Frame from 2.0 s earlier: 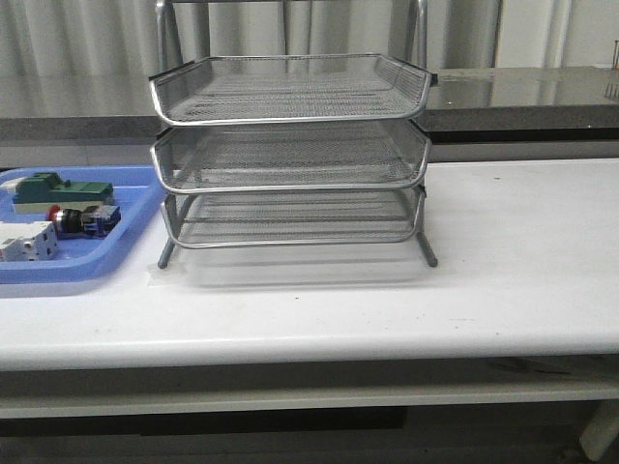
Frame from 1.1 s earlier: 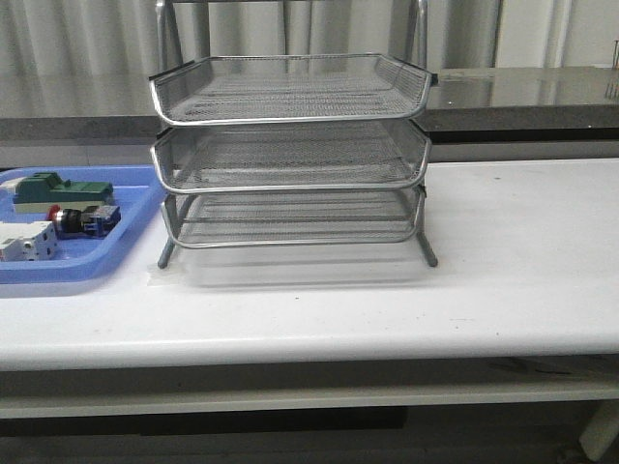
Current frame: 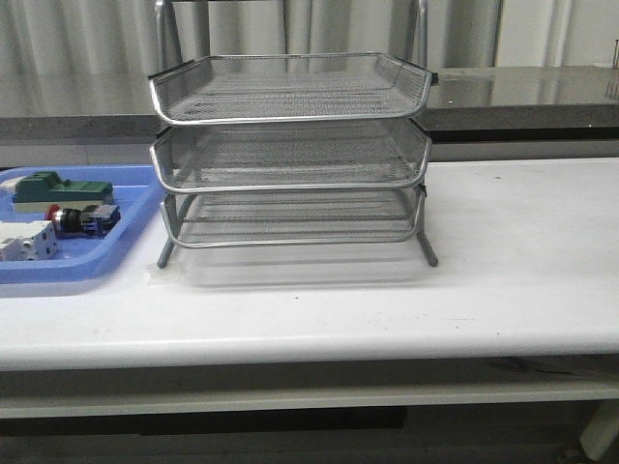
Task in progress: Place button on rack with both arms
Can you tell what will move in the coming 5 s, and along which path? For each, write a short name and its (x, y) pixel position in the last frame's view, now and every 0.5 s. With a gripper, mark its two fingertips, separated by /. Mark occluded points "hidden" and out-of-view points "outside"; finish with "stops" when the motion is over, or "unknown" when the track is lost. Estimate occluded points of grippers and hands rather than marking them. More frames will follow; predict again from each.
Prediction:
silver mesh rack tray: (290, 156) (290, 156) (290, 156) (290, 156) (290, 156) (289, 156) (288, 164) (287, 184) (287, 190) stops
robot's right gripper: outside outside (554, 113)/(604, 155) (431, 132)/(466, 167) (388, 151)/(417, 184) (389, 167)/(395, 174) (397, 190)/(404, 198) (425, 225)/(434, 234) (426, 231)/(447, 252) (453, 174)/(489, 198) outside

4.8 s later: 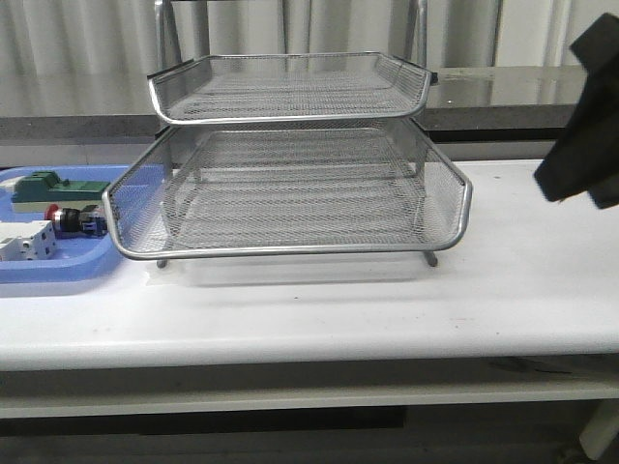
robot's left gripper: outside outside outside outside outside outside outside outside outside outside outside/(28, 110)
robot's right gripper: (546, 180)/(591, 194) outside outside outside stops

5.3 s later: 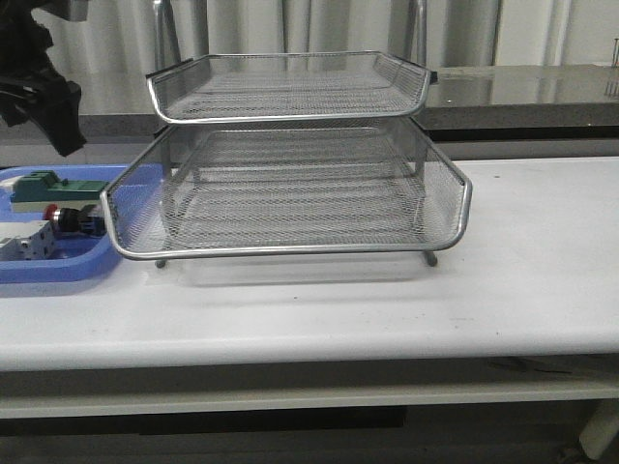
red-capped push button: (83, 219) (83, 219) (82, 220) (80, 221) (81, 221) (83, 219) (80, 177) (65, 60) hidden (198, 57) (219, 92)
robot's left gripper: (30, 129)/(69, 152) (55, 179)/(82, 205) (66, 206)/(89, 233) (73, 210)/(91, 240) (78, 217)/(94, 245) (88, 227)/(97, 240) (83, 182)/(95, 193) (61, 59)/(80, 68) outside (188, 40)/(206, 49) (262, 139)/(277, 154)

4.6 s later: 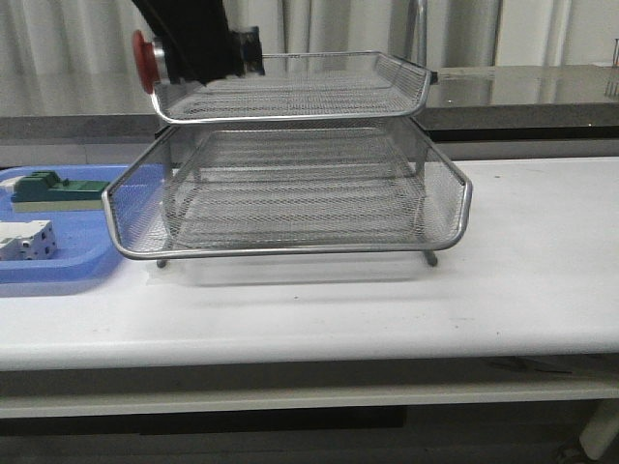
red-capped push button: (198, 57) (225, 100) (251, 143) (278, 187) stops
robot's left gripper: (217, 62)/(234, 73) (272, 155)/(287, 172) (295, 173)/(310, 192) (292, 169)/(315, 196) (277, 52)/(307, 72) outside outside outside outside outside outside

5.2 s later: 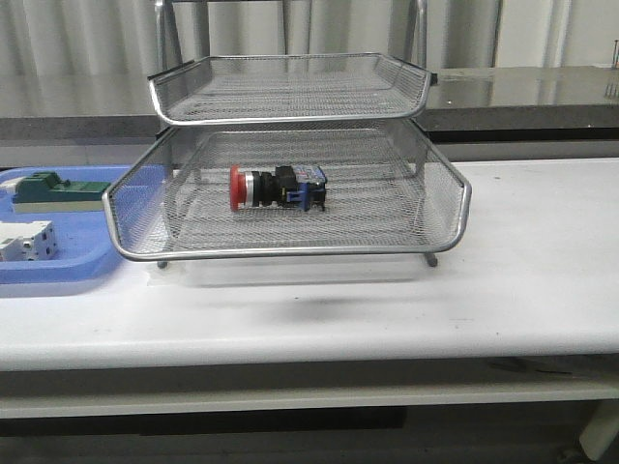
red-capped push button: (278, 187) (278, 187) (278, 187) (278, 187) (278, 186) (280, 175) (282, 157) (283, 151) stops
silver mesh rack tray: (287, 190) (287, 190) (287, 190) (287, 190) (287, 190) (288, 179) (290, 162) (290, 157) stops
robot's right gripper: outside outside (594, 167)/(594, 167) (373, 279)/(373, 279) (344, 308)/(344, 308) (339, 296)/(339, 296) (340, 218)/(340, 218) (352, 200)/(352, 200) (432, 115)/(432, 115) outside outside

